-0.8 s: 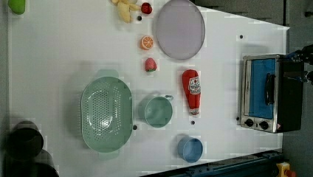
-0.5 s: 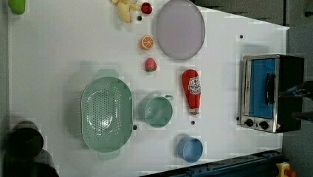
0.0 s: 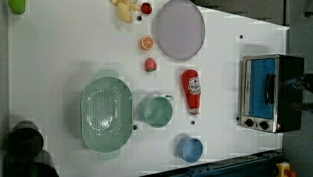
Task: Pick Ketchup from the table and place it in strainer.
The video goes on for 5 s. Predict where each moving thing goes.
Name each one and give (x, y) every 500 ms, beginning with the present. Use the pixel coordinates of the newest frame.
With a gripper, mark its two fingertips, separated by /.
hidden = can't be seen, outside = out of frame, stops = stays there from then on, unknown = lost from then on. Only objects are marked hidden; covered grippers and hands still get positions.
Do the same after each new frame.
red plush ketchup bottle: (192, 90) (192, 91) (191, 92) (191, 94) (191, 95) (208, 89) (225, 83) (208, 94) (162, 112) (123, 117) (110, 115)
robot gripper: (284, 84)/(291, 106) (222, 87)/(239, 94) (208, 90)/(224, 95) (195, 93)/(209, 96) (182, 97)/(194, 96) (197, 91)/(210, 92) (212, 85)/(225, 87) (193, 95)/(207, 98) (149, 113)/(161, 115) (114, 118)/(129, 120) (120, 117)/(137, 119)

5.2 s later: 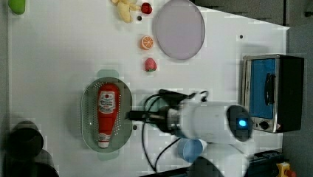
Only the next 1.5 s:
robot gripper: (127, 115)/(146, 118) (187, 97)/(205, 106) (242, 93)/(257, 110) (291, 90)/(302, 113)

